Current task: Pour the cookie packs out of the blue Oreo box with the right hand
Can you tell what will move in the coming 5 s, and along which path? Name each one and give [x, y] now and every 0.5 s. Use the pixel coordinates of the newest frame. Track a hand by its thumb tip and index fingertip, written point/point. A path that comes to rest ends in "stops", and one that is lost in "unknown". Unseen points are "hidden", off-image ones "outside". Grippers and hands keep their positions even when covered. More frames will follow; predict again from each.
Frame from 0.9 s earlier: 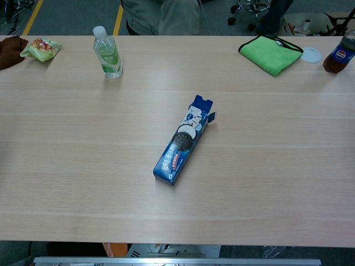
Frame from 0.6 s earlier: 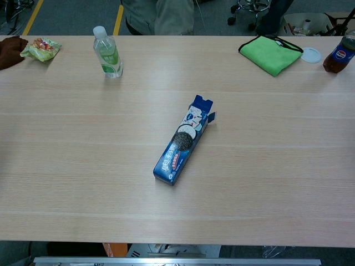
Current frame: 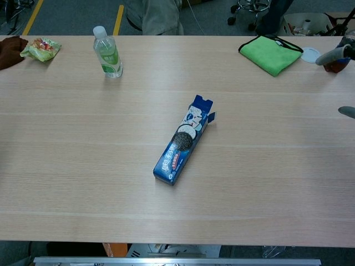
blue Oreo box: [184, 142] [184, 142] [184, 142] [184, 142] [186, 142] [181, 127] [176, 103] [171, 87] [163, 76] [165, 68] [177, 117]
blue cookie pack with white print: hidden hidden hidden hidden hidden hidden hidden hidden [190, 114] [211, 95] [210, 92]
right robot hand: [339, 110]/[317, 62] [246, 126]/[212, 95] [206, 152]/[168, 130] [195, 160]/[158, 144] [190, 161]/[162, 146] [183, 143]/[165, 121] [173, 117]/[163, 86] [164, 101]/[159, 64] [160, 91]/[156, 46] [161, 84]/[159, 37] [165, 103]/[146, 69]

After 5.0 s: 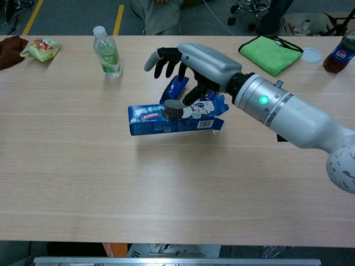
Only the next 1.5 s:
blue Oreo box: [177, 117] [181, 134] stops
right robot hand: [165, 103]/[146, 69] [194, 117]/[173, 89] [267, 104]/[249, 72] [348, 100]/[337, 60]

